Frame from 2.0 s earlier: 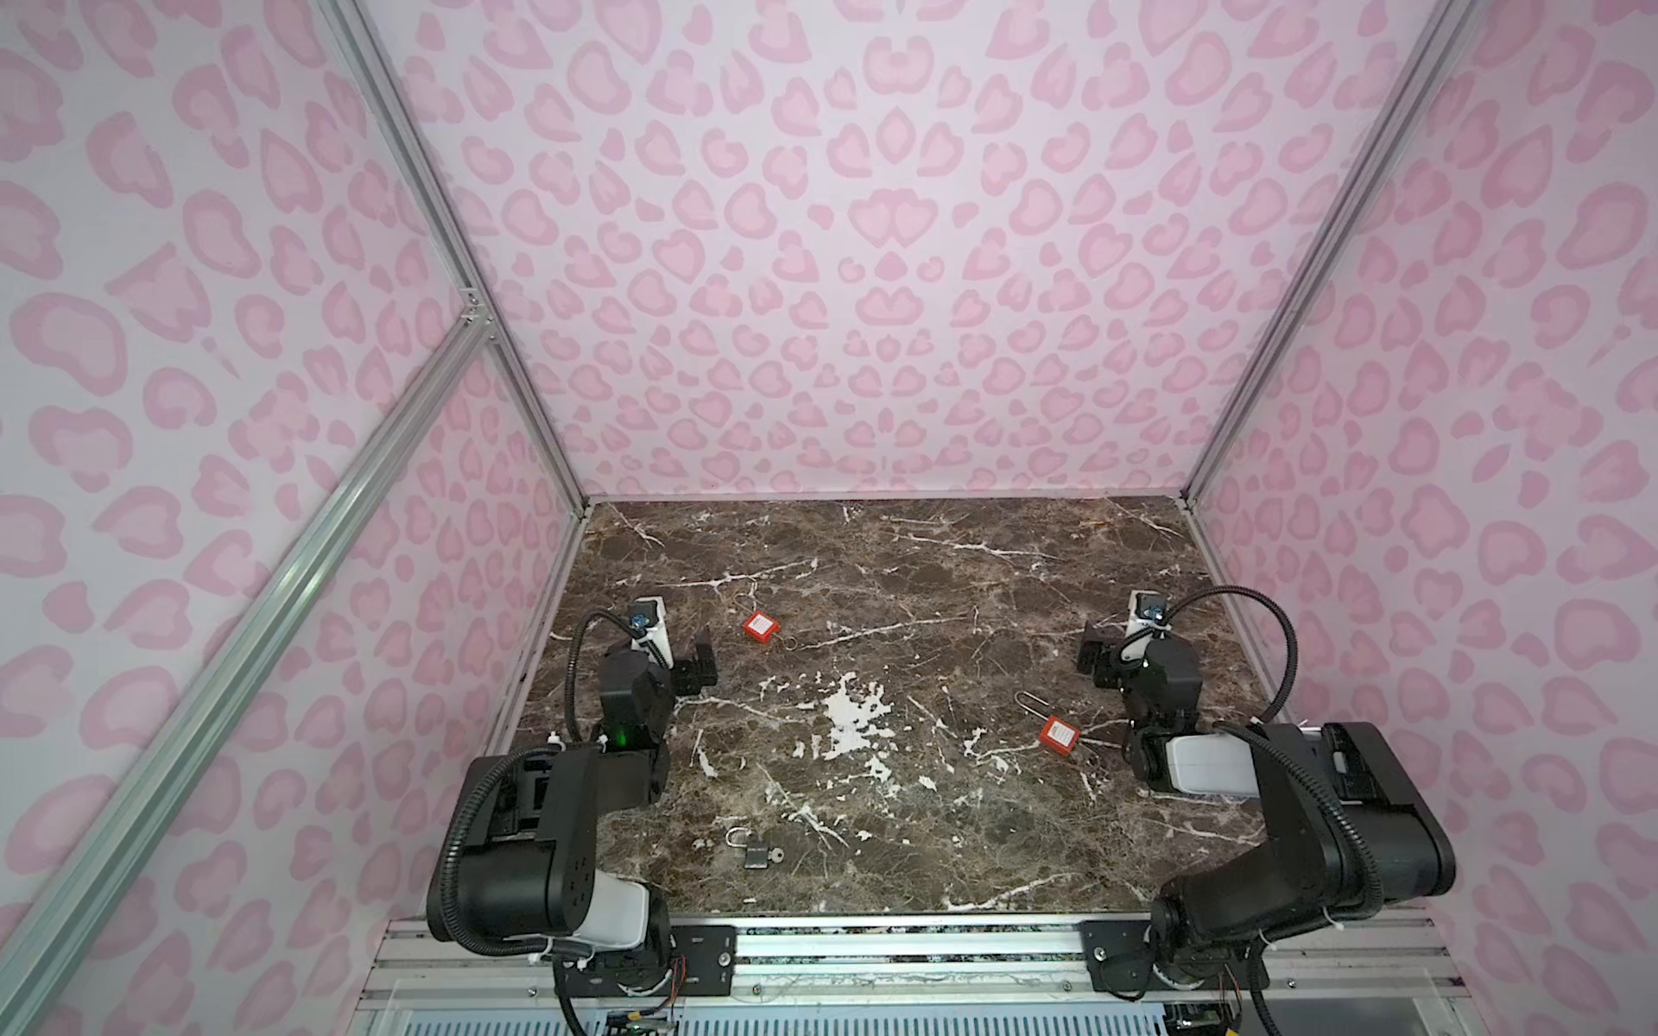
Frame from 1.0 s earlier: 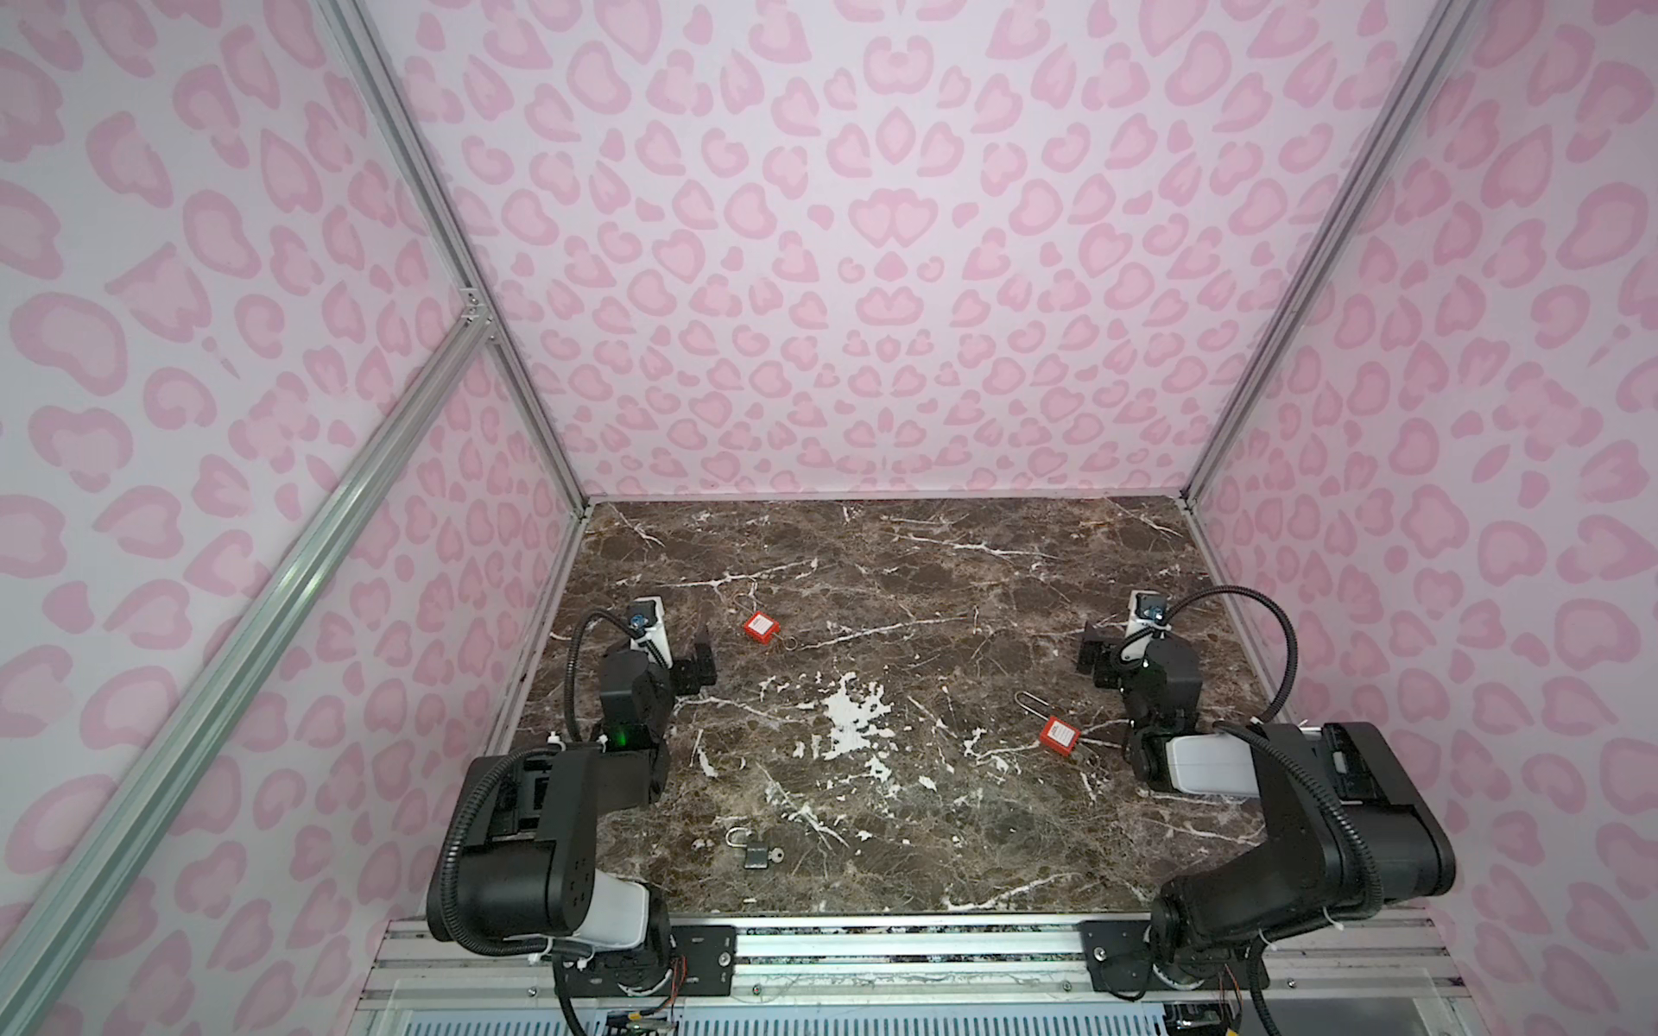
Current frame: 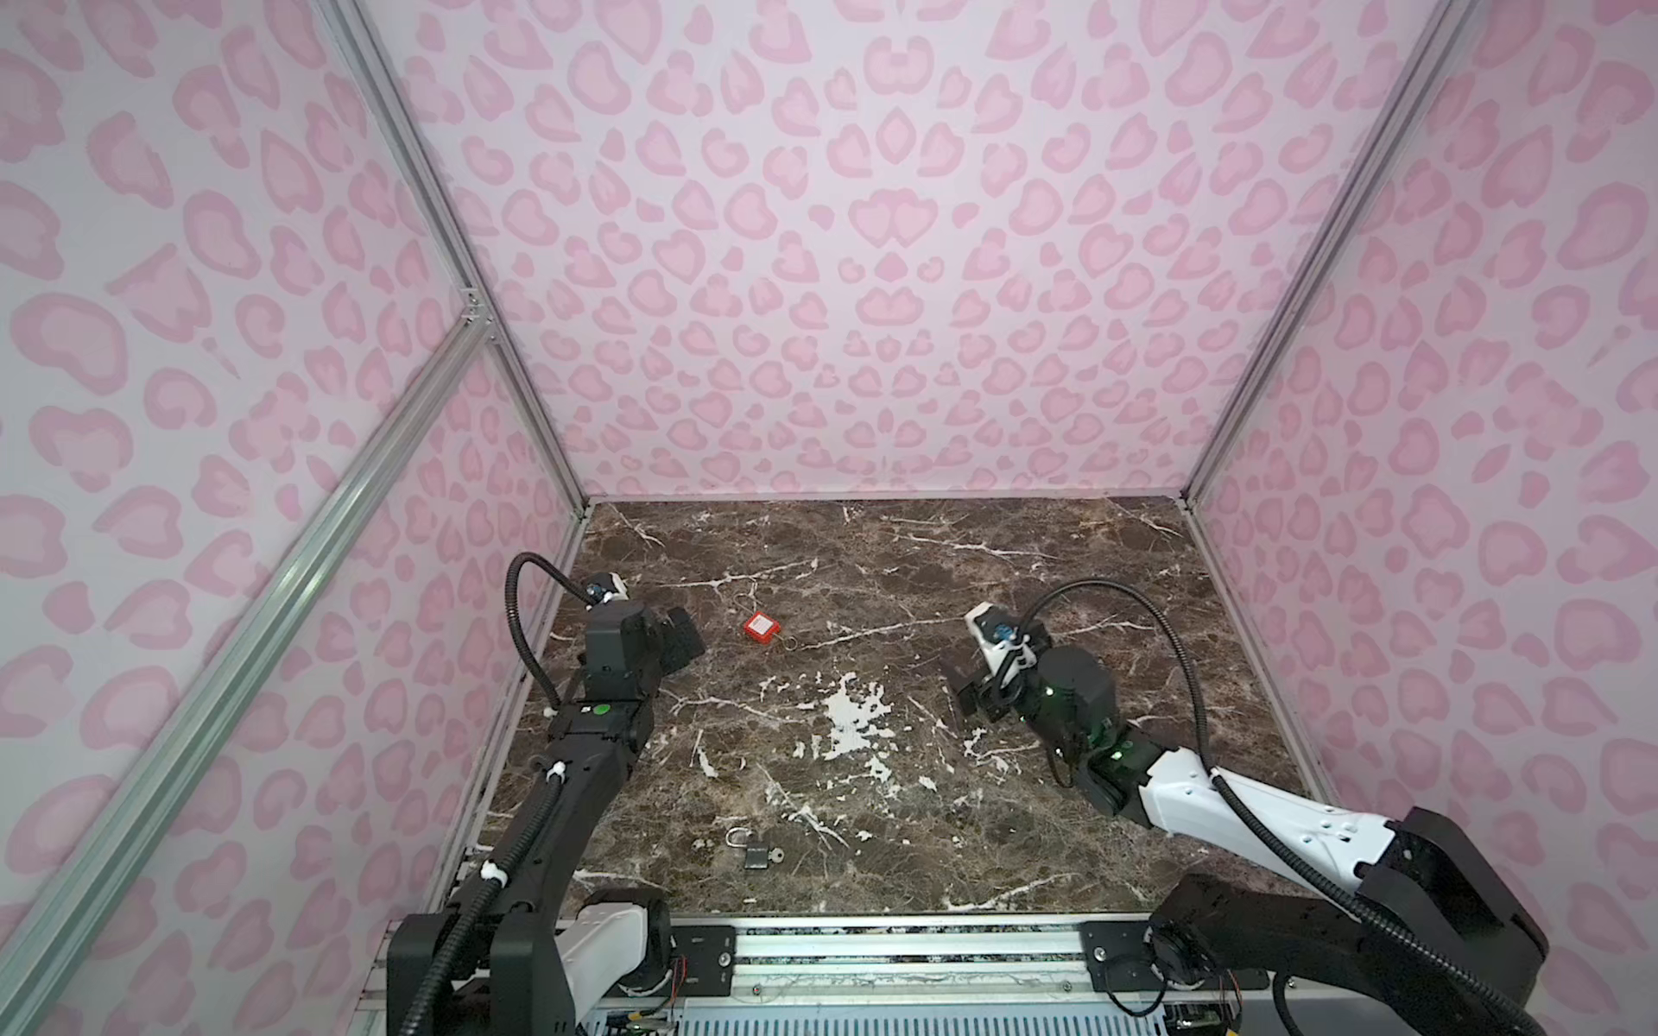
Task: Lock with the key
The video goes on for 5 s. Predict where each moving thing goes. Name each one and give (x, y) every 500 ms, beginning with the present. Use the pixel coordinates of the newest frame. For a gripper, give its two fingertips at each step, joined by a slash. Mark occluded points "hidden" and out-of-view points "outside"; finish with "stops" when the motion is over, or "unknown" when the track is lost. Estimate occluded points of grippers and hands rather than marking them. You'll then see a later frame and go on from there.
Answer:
robot's left gripper: (621, 642)/(681, 614) (645, 698)/(702, 664) (645, 694)/(698, 657) (649, 697)/(701, 658) (650, 704)/(702, 665) (652, 698)/(702, 660) (668, 674)/(713, 638) (741, 678)/(777, 651) (815, 667)/(839, 653) (844, 669)/(862, 662) (858, 662)/(861, 661)
robot's right gripper: (940, 659)/(994, 619) (813, 829)/(816, 766) (772, 872)/(764, 823) (764, 878)/(758, 840) (762, 880)/(758, 848) (756, 873)/(754, 850) (833, 806)/(834, 785) (873, 706)/(880, 688) (861, 688)/(868, 670) (855, 676)/(861, 658) (849, 676)/(856, 657)

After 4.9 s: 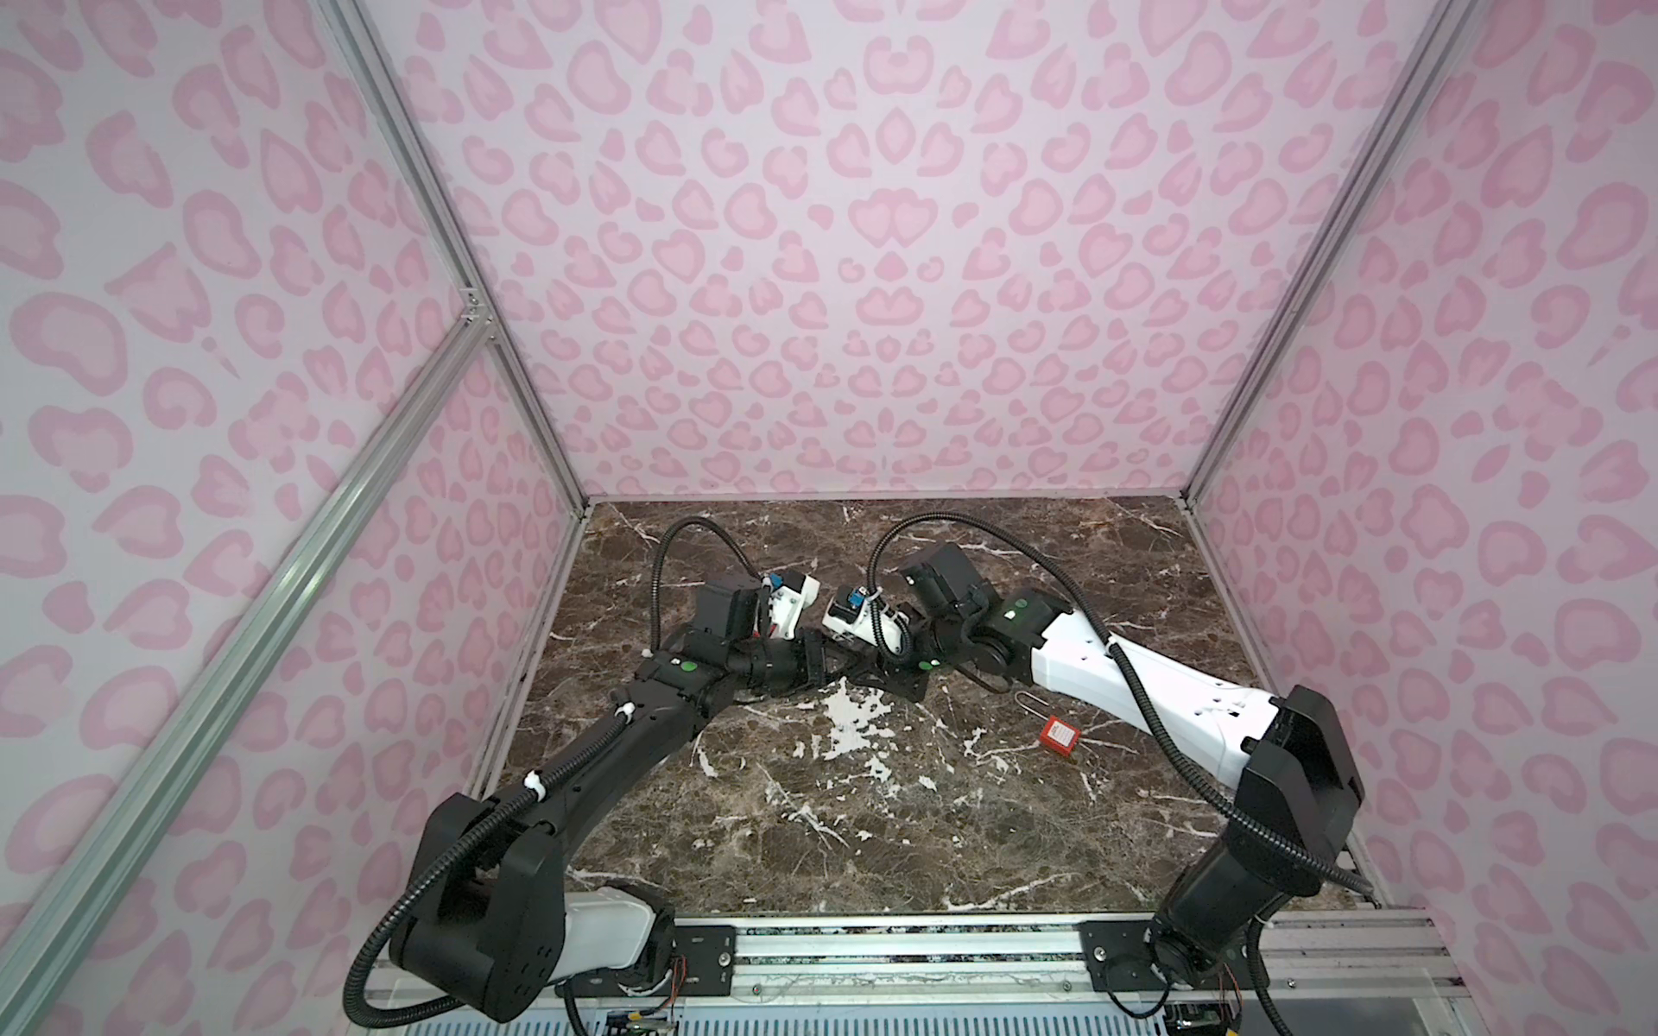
small dark padlock: hidden (863, 647) (851, 565) (850, 525) (850, 521) (847, 518) (847, 518) (862, 522) (849, 558) (841, 575) (841, 572)
robot's left gripper: (856, 664)/(862, 661) (858, 647)/(862, 645) (851, 559)/(855, 558) (861, 520)/(863, 520) (861, 520)/(862, 519) (860, 516)/(861, 515) (859, 520)/(860, 519) (821, 512)/(830, 506) (797, 518)/(807, 507) (809, 544)/(820, 531) (827, 565)/(839, 552)
robot's right gripper: (849, 679)/(856, 660) (857, 676)/(873, 630) (913, 574)/(934, 555) (903, 515)/(907, 512) (877, 518)/(876, 517) (867, 528)/(867, 528) (863, 528)/(863, 528) (874, 531)/(874, 531) (865, 565)/(866, 565) (843, 584)/(844, 583) (846, 576)/(847, 575)

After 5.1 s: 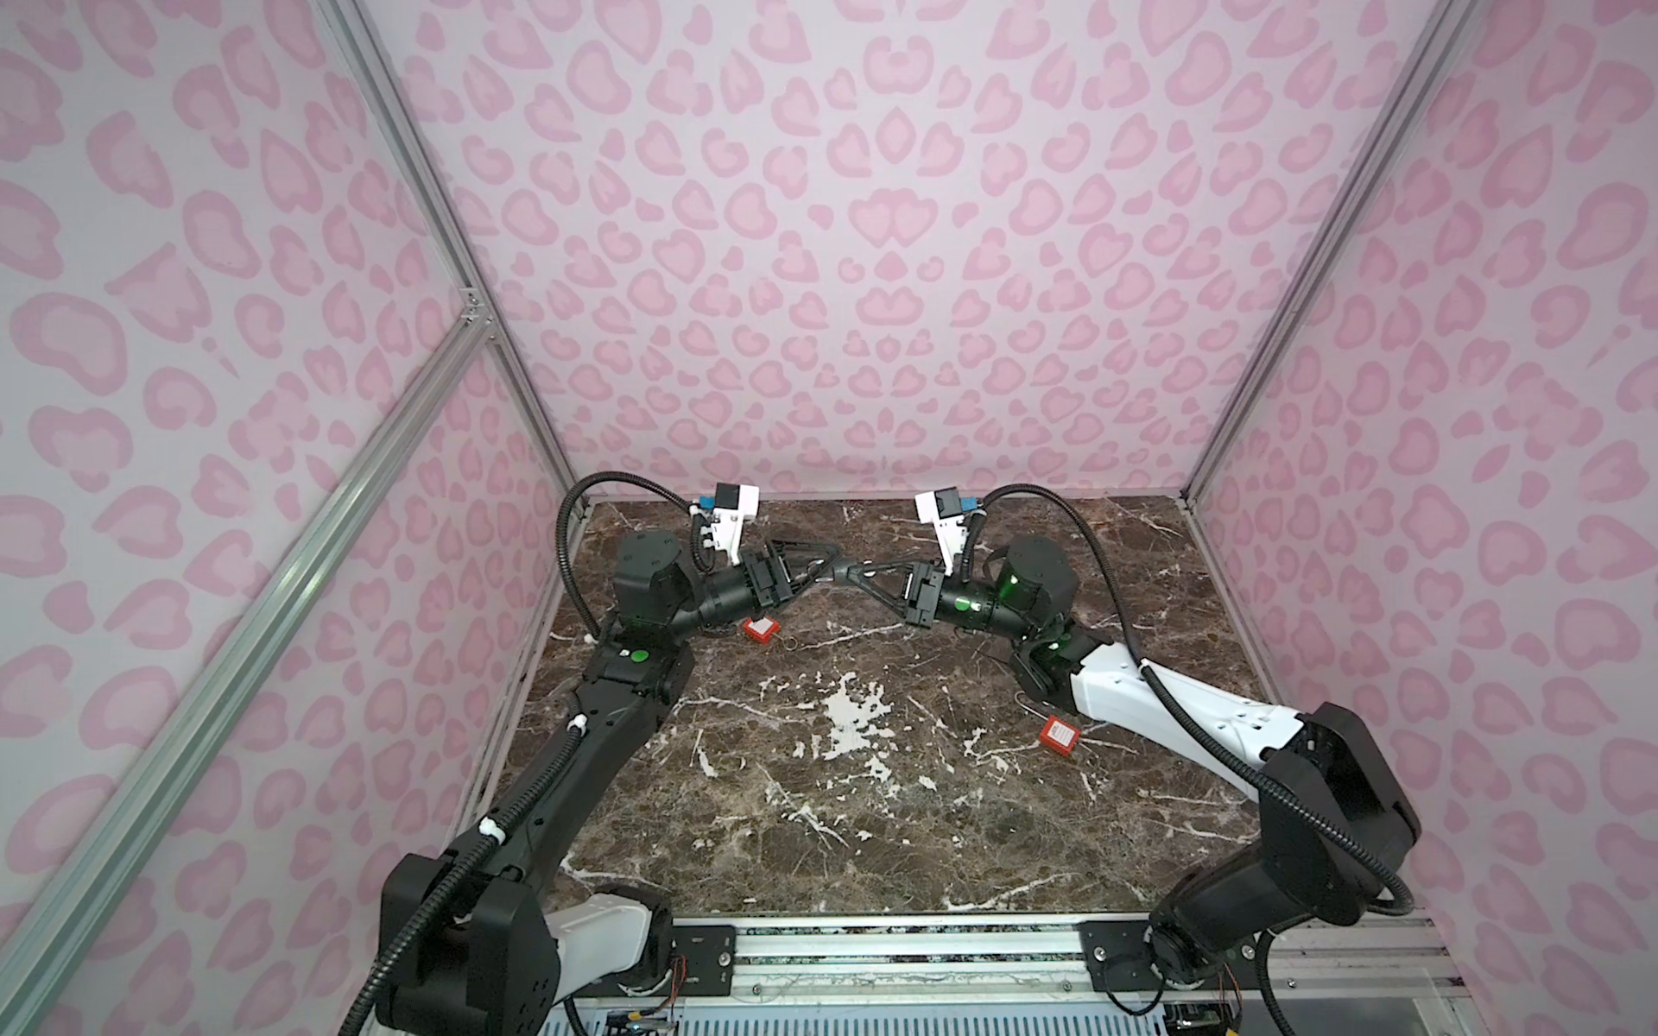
small dark padlock: (842, 570) (855, 553) (858, 544) (854, 540) (849, 536) (844, 536) (844, 535) (853, 542) stops
small silver key: (865, 572) (882, 554) (886, 545) (882, 542) (877, 539) (873, 538) (872, 538) (882, 545) (875, 546) stops
robot's left gripper: (828, 565)/(840, 553) (825, 548)/(838, 540) stops
robot's right gripper: (850, 572)/(851, 571) (869, 552)/(870, 551) (877, 541)/(877, 541) (871, 540)/(871, 540) (862, 534)/(861, 534) (857, 540)/(856, 540) (852, 532)/(851, 532) (872, 544)/(871, 544) stops

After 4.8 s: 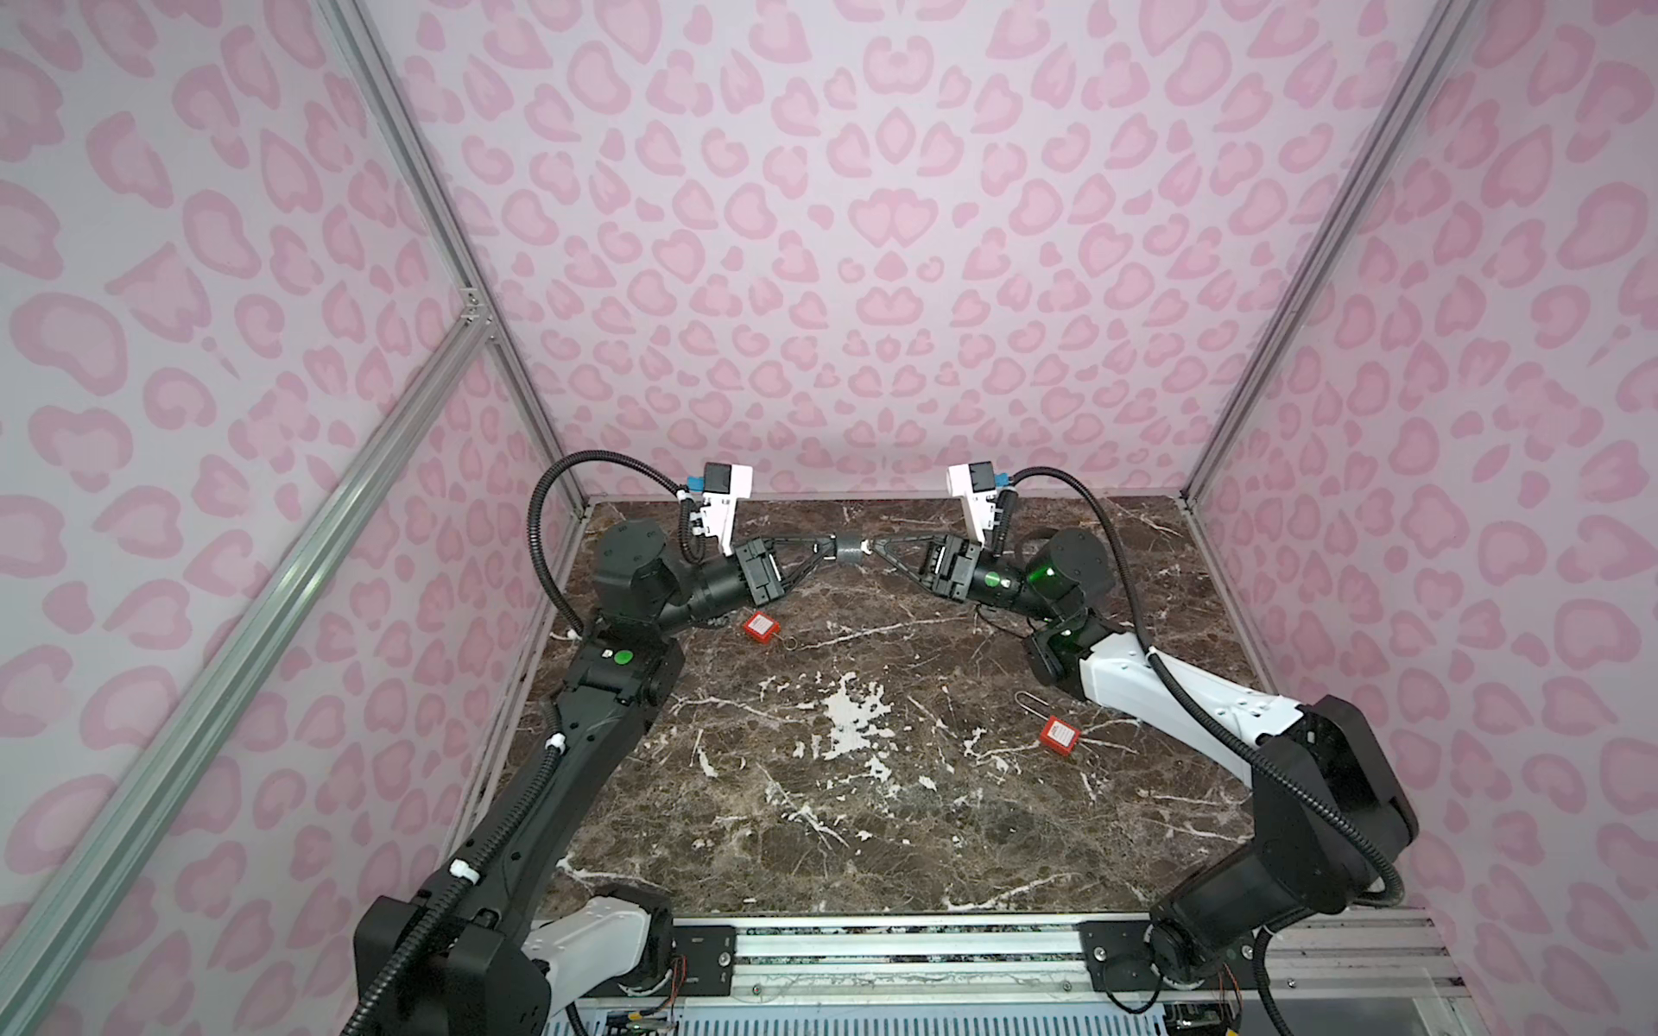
small dark padlock: (845, 549) (846, 551) (845, 554) (838, 563) (852, 670) (862, 718) (873, 738) stops
small silver key: (865, 549) (870, 551) (881, 550) (911, 545) (939, 553) (954, 556) (956, 557) (961, 562) (962, 567) (969, 570) (976, 573)
robot's left gripper: (830, 543)/(831, 543) (830, 545)/(831, 544) (827, 547)/(828, 547) (822, 553)/(822, 553) (847, 664)/(849, 664) (862, 707)/(863, 708) (873, 725)/(874, 725) (872, 729)/(881, 733) (866, 724)/(890, 732) (858, 701)/(886, 708) (851, 726)/(884, 722)
robot's right gripper: (875, 542)/(873, 541) (866, 544)/(866, 544) (879, 548)/(879, 547) (919, 542)/(919, 542) (950, 552)/(950, 552) (967, 556)/(967, 556) (969, 557)/(969, 557) (971, 562)/(971, 562) (974, 567)/(974, 567) (989, 571)/(989, 571) (987, 574)/(987, 574)

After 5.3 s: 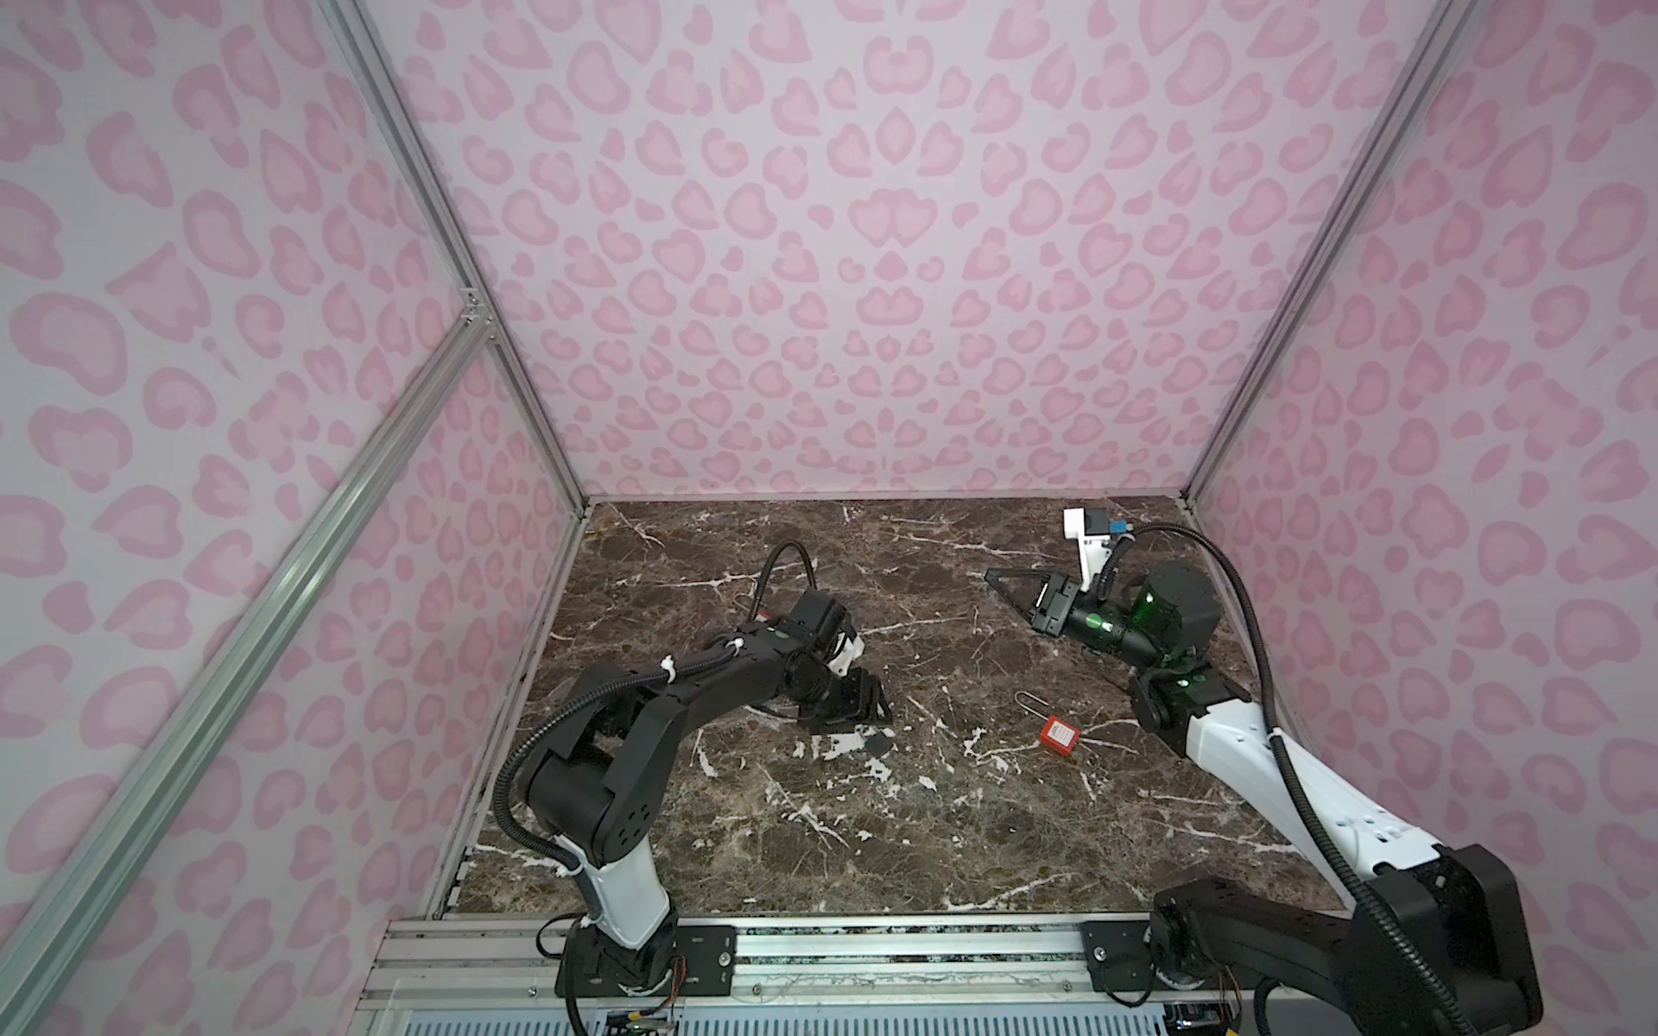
robot's left gripper: (857, 728)/(892, 721) (859, 737)/(896, 728) (875, 729)/(911, 720) (870, 712)/(907, 705) (818, 713)/(855, 703) (794, 705)/(829, 691) stops
robot's right gripper: (988, 573)/(988, 573) (989, 574)/(989, 574) (990, 574)/(990, 574) (983, 602)/(983, 602) (965, 737)/(966, 737) (943, 745)/(944, 744) (907, 738)/(907, 737) (909, 732)/(909, 731) (900, 730)/(900, 730) (903, 735)/(903, 734) (905, 752)/(906, 732)

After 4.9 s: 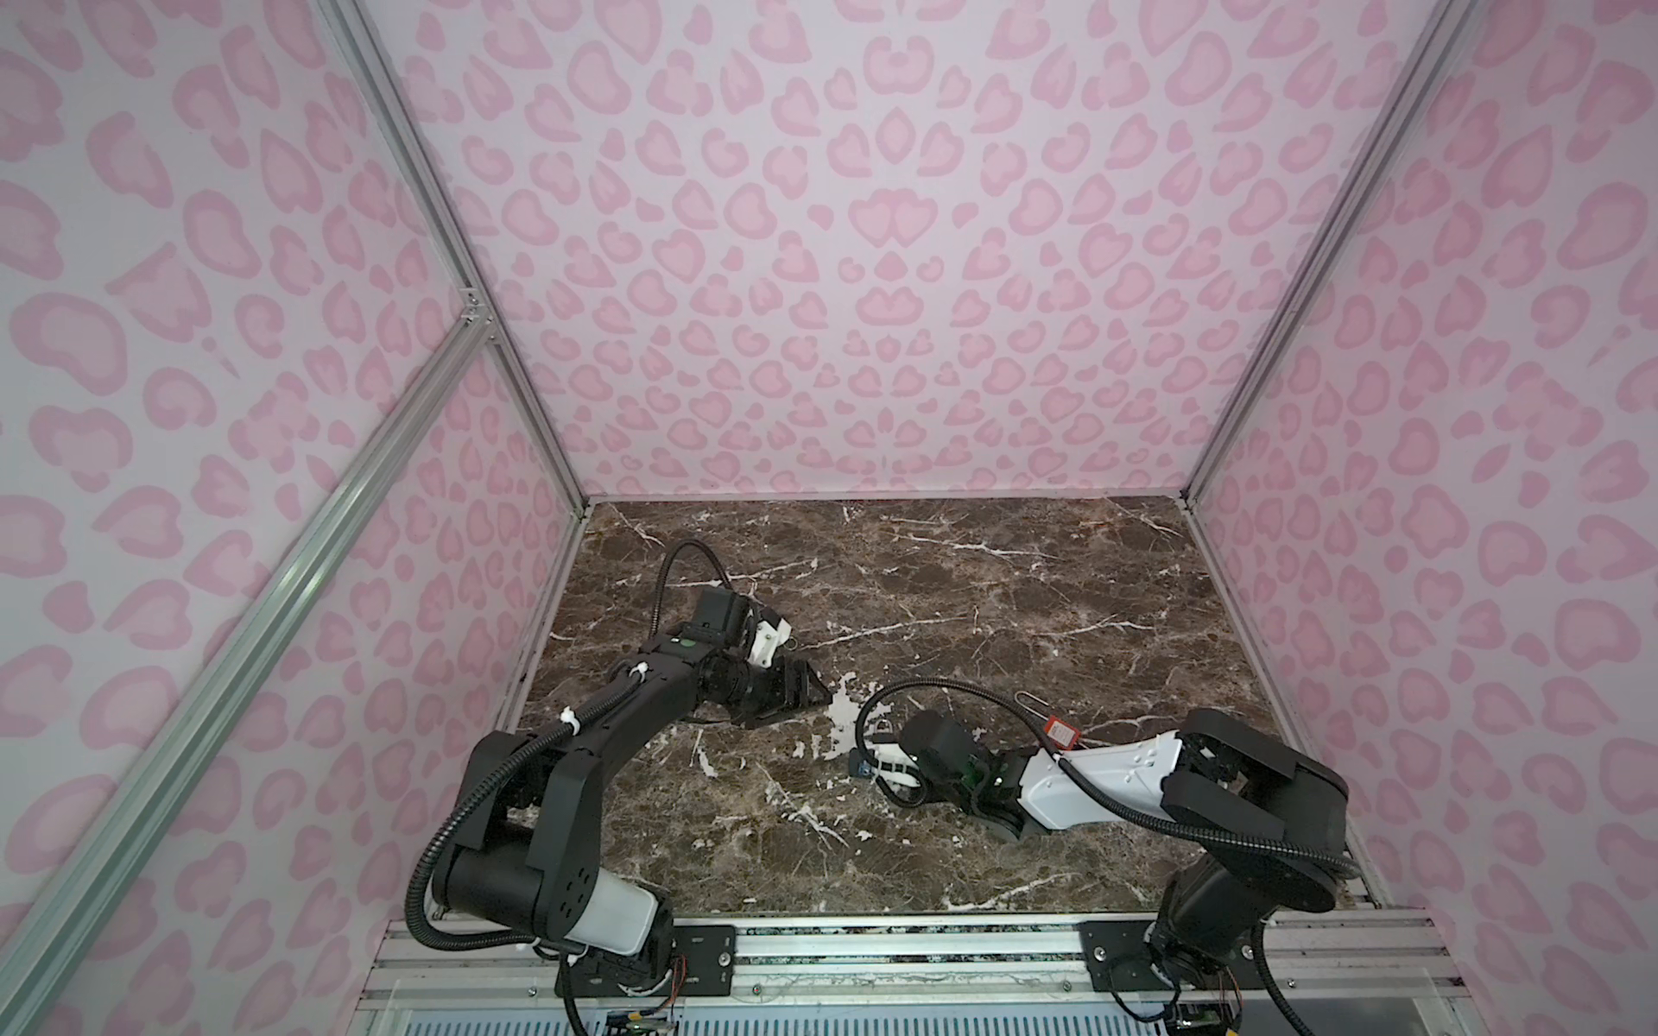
red padlock: (1054, 733) (1054, 733) (1054, 733) (1054, 733) (1054, 733) (1041, 743) hidden hidden hidden hidden (901, 688)
robot's left gripper: (796, 712)/(830, 699) (794, 713)/(828, 701) (782, 692)/(819, 681) (784, 692)/(820, 680) (788, 699)/(823, 686) (789, 704)/(824, 691) (798, 704)/(832, 690) (821, 709)/(855, 696) (858, 690)/(888, 678) (881, 673)/(905, 665) (896, 673)/(908, 669)
robot's right gripper: (904, 748)/(905, 732) (908, 719)/(918, 689) (986, 636)/(1015, 622) (1035, 675)/(1078, 676) (1038, 710)/(1078, 718) (1007, 736)/(1045, 737) (1022, 756)/(1054, 750) (1021, 758)/(1051, 751) (994, 725)/(1014, 718) (918, 703)/(935, 691) (896, 699)/(912, 686)

